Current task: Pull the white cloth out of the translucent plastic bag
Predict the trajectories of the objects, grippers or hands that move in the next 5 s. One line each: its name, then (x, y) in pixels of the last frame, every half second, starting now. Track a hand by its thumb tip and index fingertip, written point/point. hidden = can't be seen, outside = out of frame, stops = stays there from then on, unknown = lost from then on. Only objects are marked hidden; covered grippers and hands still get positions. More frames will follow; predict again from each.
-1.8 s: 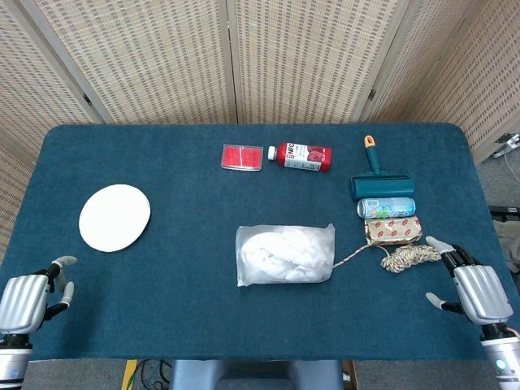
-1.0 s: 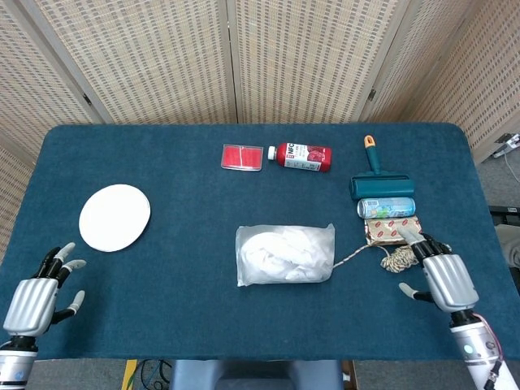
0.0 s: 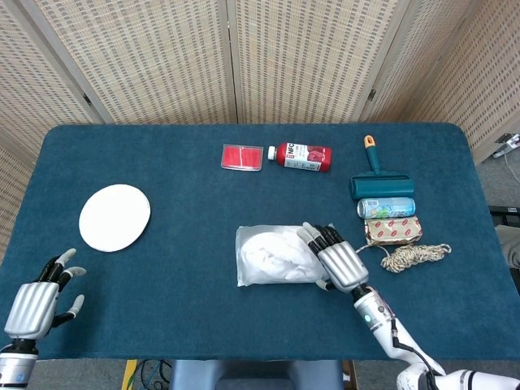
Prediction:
translucent plastic bag: (285, 255) (286, 255) (285, 254) (281, 254) (278, 253) (276, 240) (272, 230) (265, 232) (259, 232) (252, 233) (245, 236)
white cloth: (285, 256) (286, 255) (285, 254) (281, 255) (278, 255) (276, 243) (273, 233) (266, 234) (260, 234) (253, 235) (246, 237)
left robot hand: (82, 296)/(85, 271) (84, 298)/(88, 272) (86, 300)/(90, 273) (86, 298)/(90, 272) (88, 300)/(92, 274) (93, 294)/(97, 267) (118, 272)/(119, 239) (149, 252)/(148, 215) (161, 248)/(159, 212) (172, 251)/(171, 214) (182, 256)/(184, 219)
right robot hand: (318, 282)/(298, 232) (321, 272)/(300, 221) (321, 265)/(298, 214) (310, 266)/(285, 224) (303, 263)/(287, 234) (309, 255)/(293, 224) (308, 248)/(295, 216) (306, 250)/(292, 218) (302, 250)/(287, 217) (295, 251)/(281, 218) (289, 252)/(274, 220)

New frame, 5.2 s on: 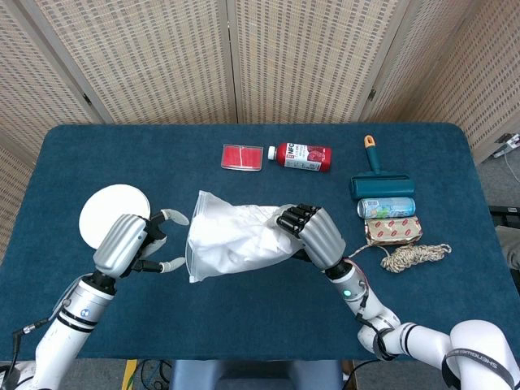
translucent plastic bag: (242, 237) (236, 241) (238, 241) (238, 241) (243, 236) (258, 233) (273, 236) (267, 256) (270, 261) (272, 265) (272, 269)
white cloth: (243, 238) (238, 241) (238, 241) (237, 241) (239, 238) (242, 237) (252, 240) (253, 257) (255, 262) (257, 266) (257, 269)
left robot hand: (184, 260)/(188, 223) (194, 267)/(193, 220) (197, 259)/(197, 227) (190, 260)/(195, 232) (186, 246)/(190, 232) (176, 242)/(180, 230) (183, 249)/(188, 238) (197, 262)/(198, 246) (199, 269)/(201, 253) stops
right robot hand: (287, 253)/(271, 221) (282, 253)/(265, 223) (281, 253)/(262, 223) (281, 253)/(262, 223) (285, 251)/(269, 222) (298, 249)/(282, 219) (313, 249)/(294, 219) (309, 253)/(283, 200) (312, 257)/(287, 201) (316, 263)/(289, 205) (316, 275)/(286, 218)

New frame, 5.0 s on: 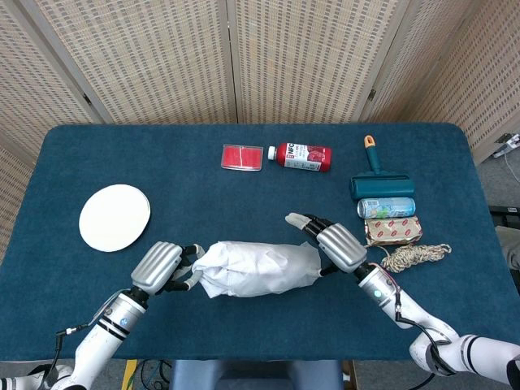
translucent plastic bag: (272, 269) (272, 269) (271, 271) (269, 271) (266, 269) (270, 268) (295, 263) (321, 250) (336, 240) (340, 241) (333, 237)
white cloth: (257, 269) (256, 270) (255, 272) (254, 271) (253, 270) (253, 270) (252, 266) (243, 259) (233, 255) (227, 257) (225, 260)
left robot hand: (200, 271)/(203, 257) (200, 271)/(203, 257) (201, 274)/(205, 259) (201, 274)/(205, 259) (201, 275)/(204, 260) (198, 275)/(201, 260) (180, 267)/(183, 254) (165, 265)/(169, 249) (154, 259)/(158, 241) (149, 254)/(153, 239) (142, 257)/(143, 225)
right robot hand: (316, 275)/(286, 218) (318, 272)/(294, 223) (324, 274)/(304, 236) (319, 272)/(300, 237) (311, 269)/(293, 242) (312, 265)/(298, 245) (338, 258)/(327, 238) (367, 247)/(357, 226) (382, 241)/(374, 216) (387, 243)/(377, 211) (388, 242)/(379, 198)

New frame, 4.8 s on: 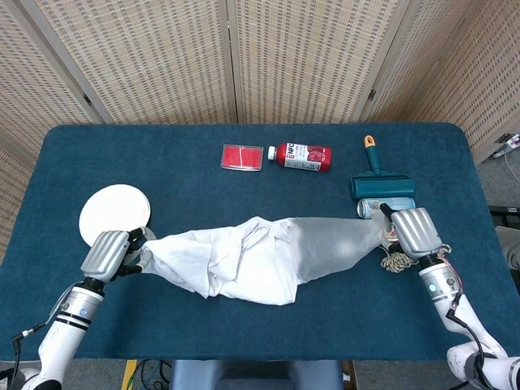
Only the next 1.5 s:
translucent plastic bag: (338, 246) (327, 224) stops
left robot hand: (149, 254)/(154, 240) (131, 262)/(127, 204) (92, 267)/(86, 217) (61, 272)/(54, 227)
right robot hand: (388, 245)/(375, 208) (388, 238)/(383, 183) (408, 253)/(406, 200) (425, 265)/(423, 213)

